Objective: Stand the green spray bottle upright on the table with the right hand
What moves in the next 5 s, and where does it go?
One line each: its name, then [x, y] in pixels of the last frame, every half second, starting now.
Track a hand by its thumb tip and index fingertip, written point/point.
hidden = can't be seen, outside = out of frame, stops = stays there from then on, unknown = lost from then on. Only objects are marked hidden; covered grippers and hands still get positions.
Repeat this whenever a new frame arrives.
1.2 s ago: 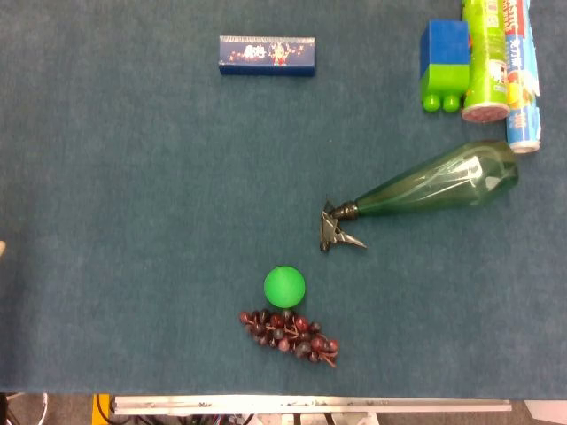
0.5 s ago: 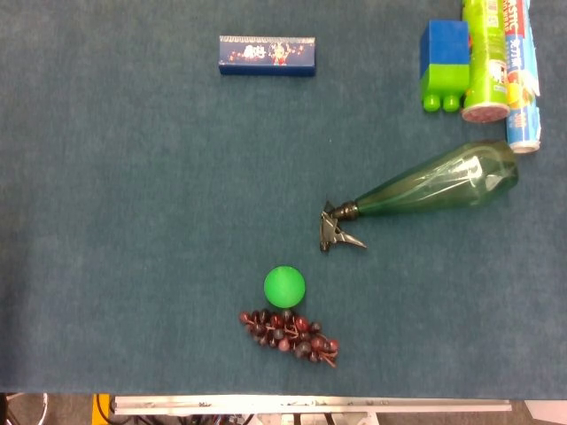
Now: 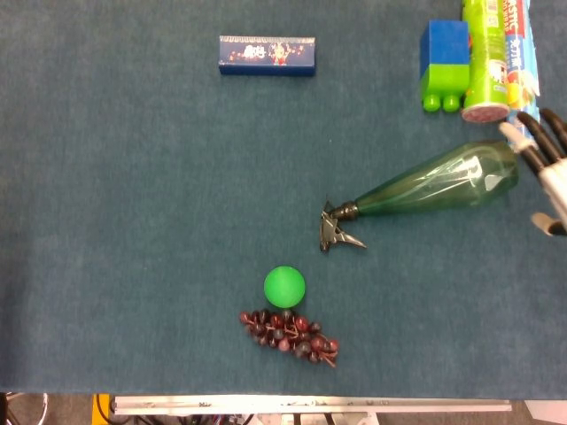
green spray bottle: [431, 188] [431, 188] [431, 188] [431, 188] [431, 188] [428, 189] [415, 191] [393, 196] [413, 186] [424, 188] [413, 189]
right robot hand: [534, 218]/[501, 126] [472, 203]/[427, 119] [447, 220]/[397, 143] [441, 219]/[395, 148] [430, 217]/[389, 156] [423, 213]/[389, 162] [411, 216]/[385, 167] [395, 225]/[374, 171] [408, 220]/[396, 162] [418, 221]/[409, 163] [409, 220]/[400, 165]

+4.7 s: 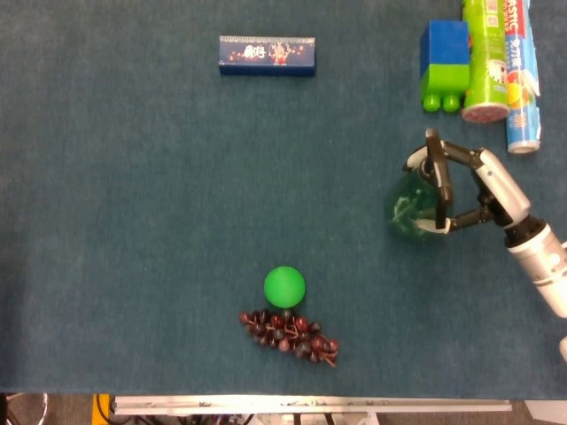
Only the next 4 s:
green spray bottle: [421, 192] [410, 187] [410, 186] [421, 190] [431, 196] stops
right robot hand: [416, 223]/[408, 166] [406, 219]/[396, 165] [407, 218]/[394, 165] [414, 220]/[402, 168] [420, 232]/[403, 156] [430, 240]/[412, 148] [445, 240]/[430, 141] [483, 231]/[468, 132] outside
left robot hand: outside outside outside outside outside outside outside [1, 265]/[0, 190] [6, 254]/[0, 180]

